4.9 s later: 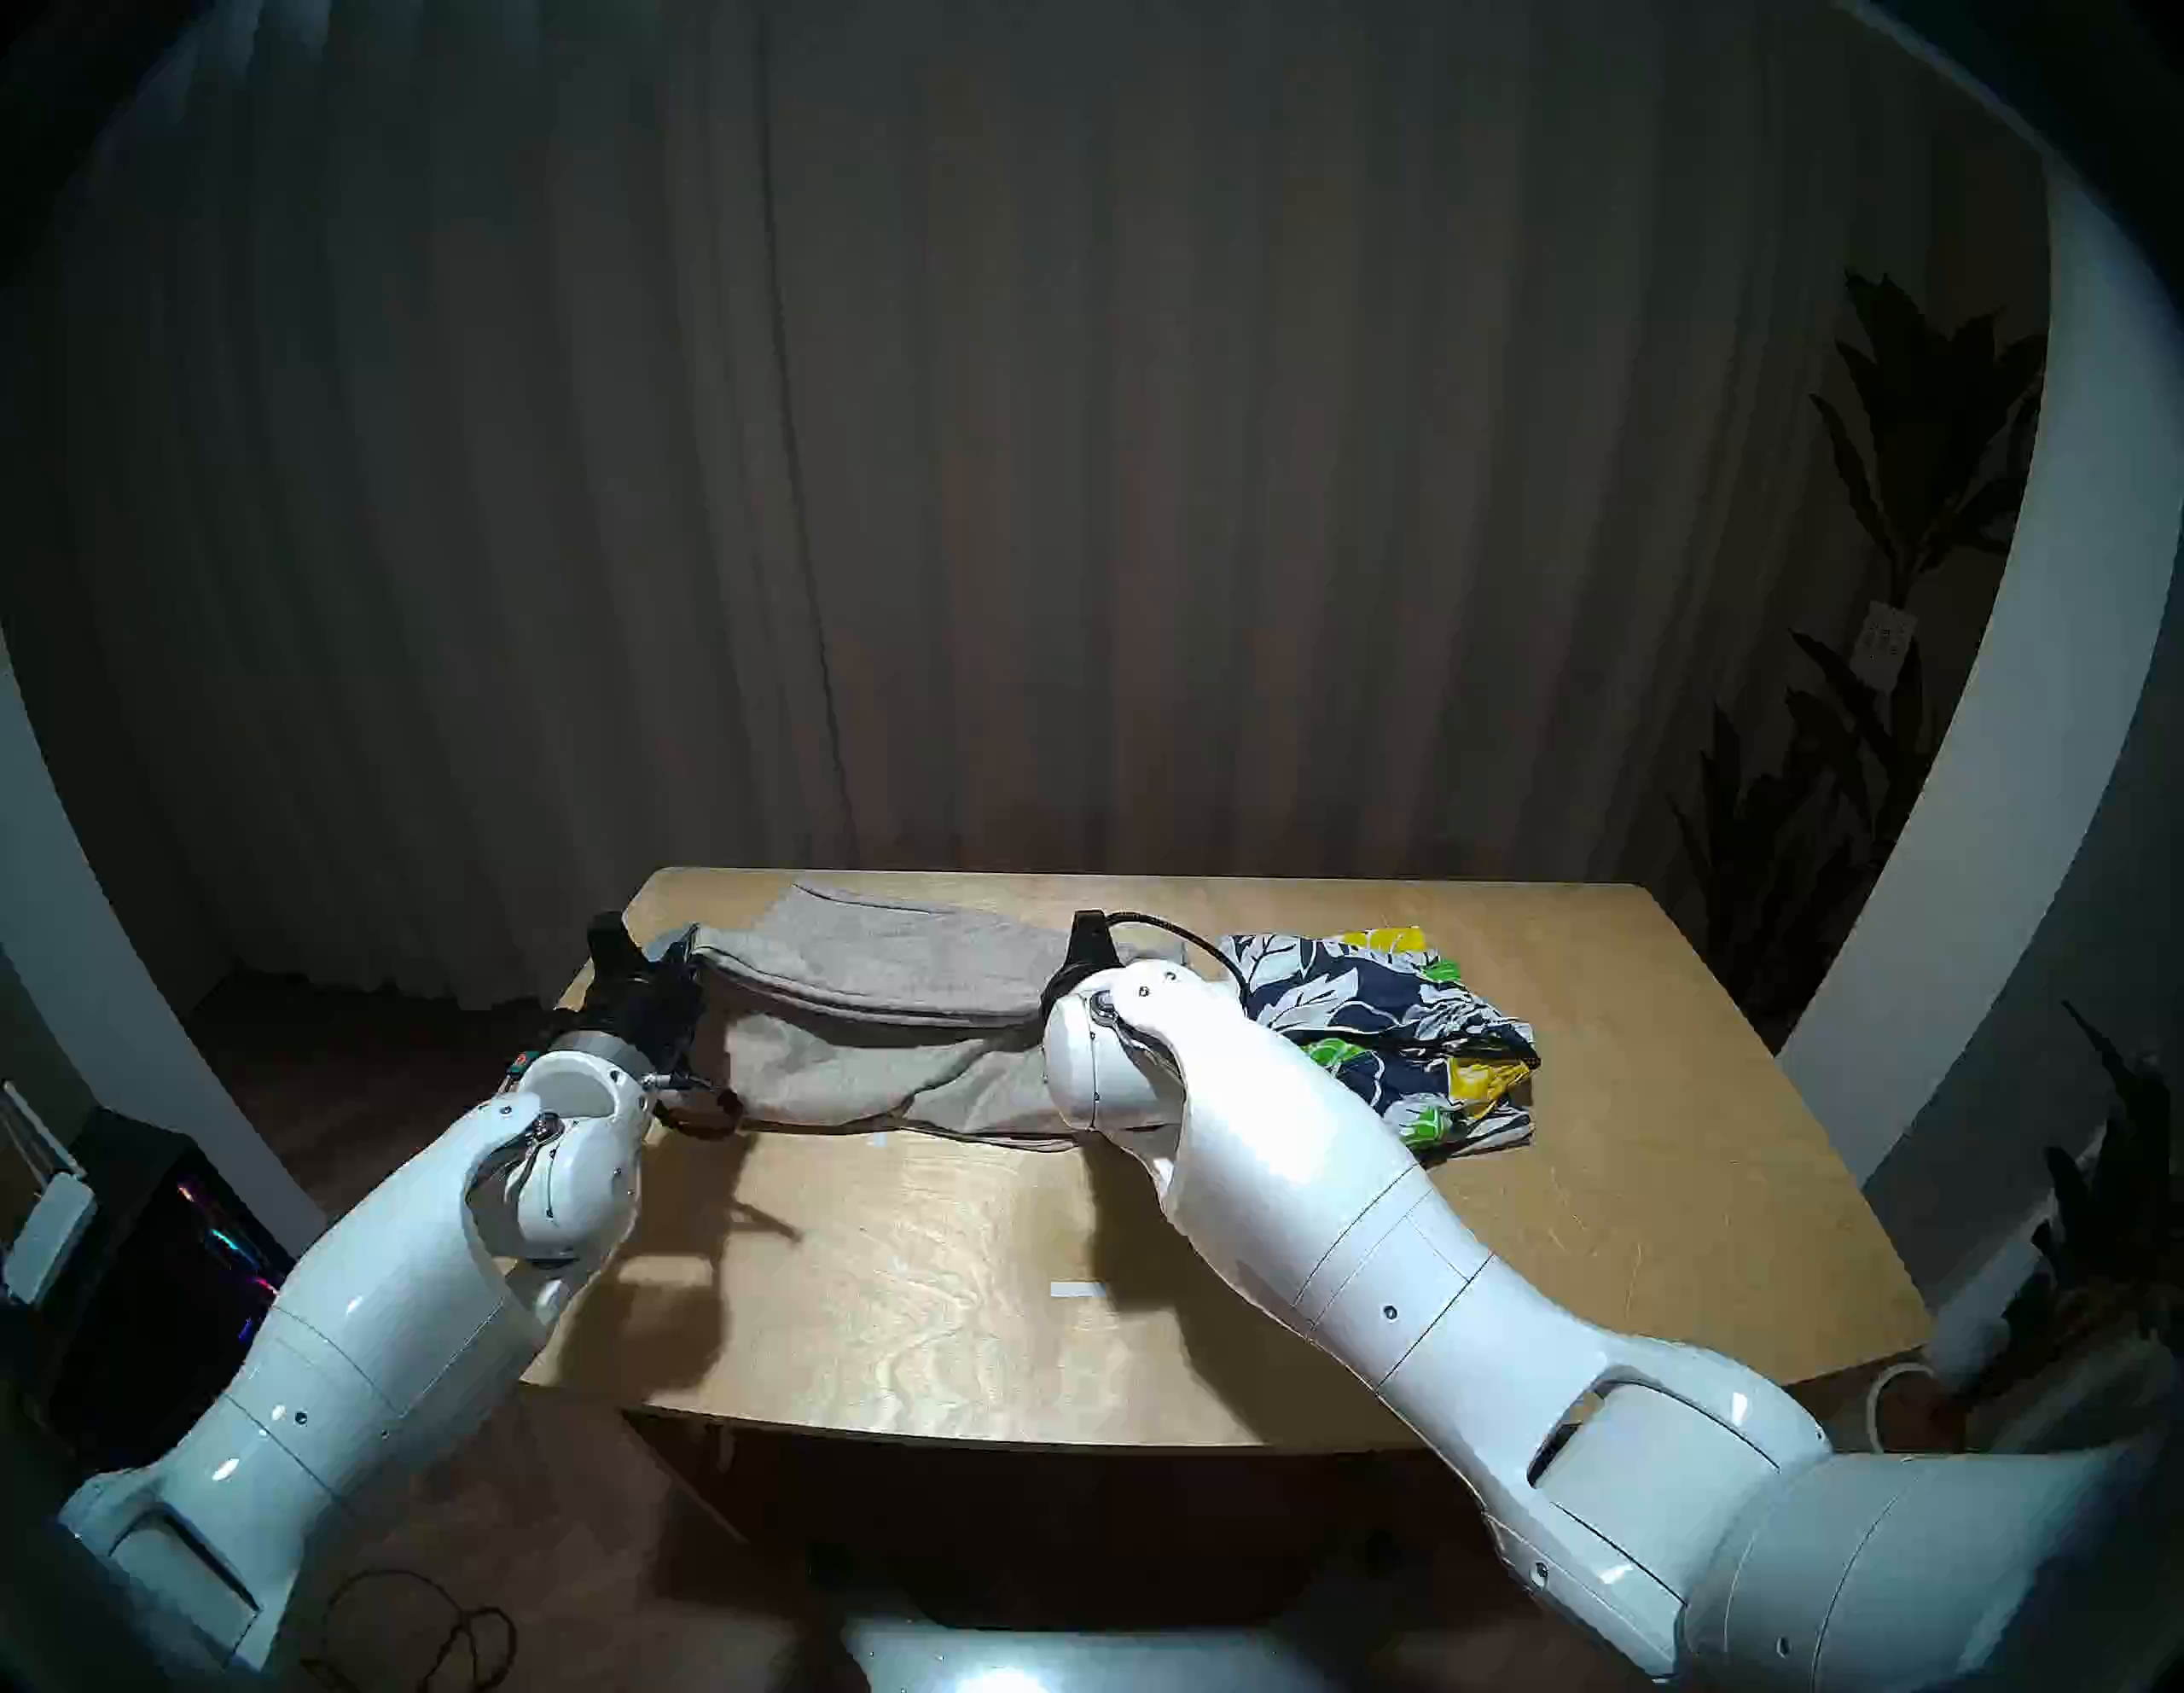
gray pants: [945, 1017] [959, 1009] [973, 1000] [977, 985] stops
robot's left gripper: [699, 929]/[698, 926] [735, 908]/[734, 906] [767, 879]/[766, 877] [785, 860]/[784, 857] [811, 864]/[810, 862] [839, 882]/[834, 863] [846, 883]/[842, 855] [857, 900]/[854, 824] [858, 875]/[860, 799] stops
robot's right gripper: [1068, 993]/[1068, 989] [1090, 967]/[1090, 963] [1108, 941]/[1108, 937] [1125, 906]/[1125, 902] [1130, 893]/[1130, 889] [1140, 905]/[1142, 890] [1136, 928]/[1151, 847] [1135, 921]/[1151, 838] [1141, 909]/[1158, 827] [1144, 890]/[1163, 809] [1140, 886]/[1158, 806]

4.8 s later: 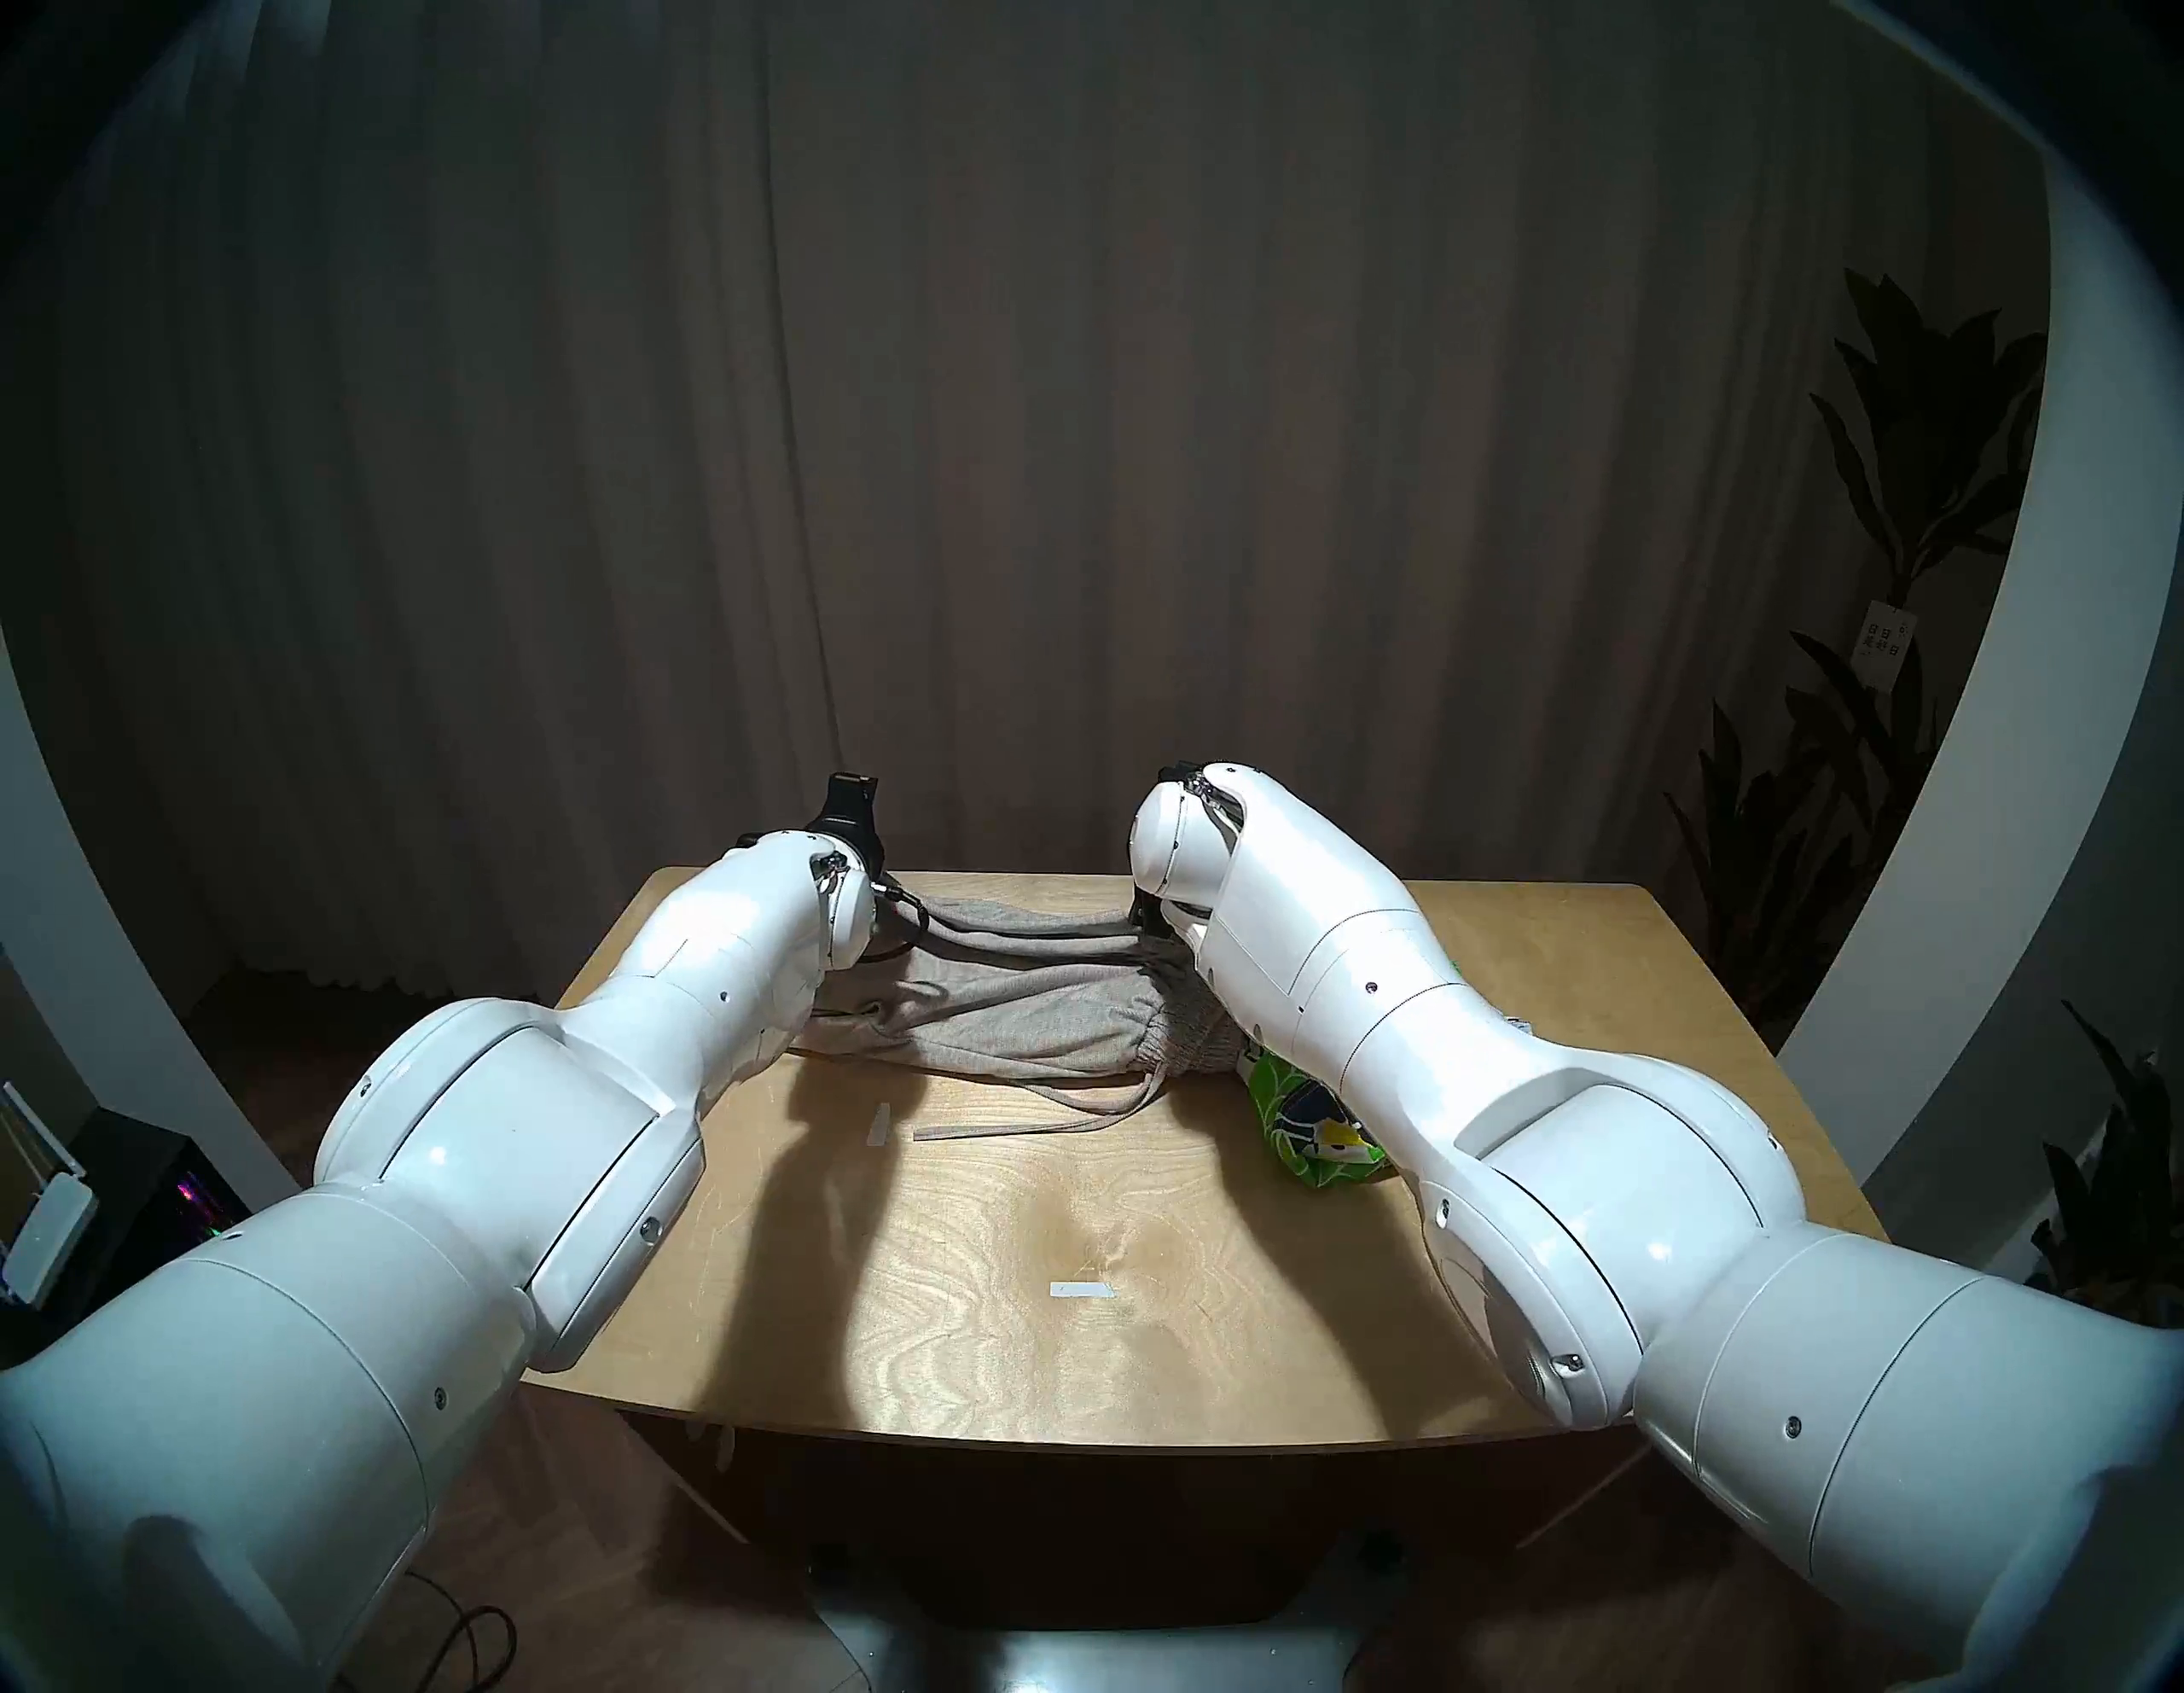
robot's left gripper: [857, 869]/[867, 793] [869, 848]/[880, 773] [868, 831]/[882, 756] [800, 791]/[810, 716] [700, 782]/[703, 708] [689, 844]/[690, 773] [667, 845]/[665, 775] [656, 877]/[654, 808] [655, 915]/[651, 848] stops
robot's right gripper: [1141, 885]/[1160, 804] [1138, 888]/[1157, 808] [1136, 891]/[1154, 812] [1105, 871]/[1122, 790] [1003, 837]/[1015, 750] [957, 849]/[964, 760] [950, 888]/[952, 800] [960, 910]/[957, 823] [960, 889]/[953, 802] [970, 894]/[959, 809] [995, 901]/[982, 818]

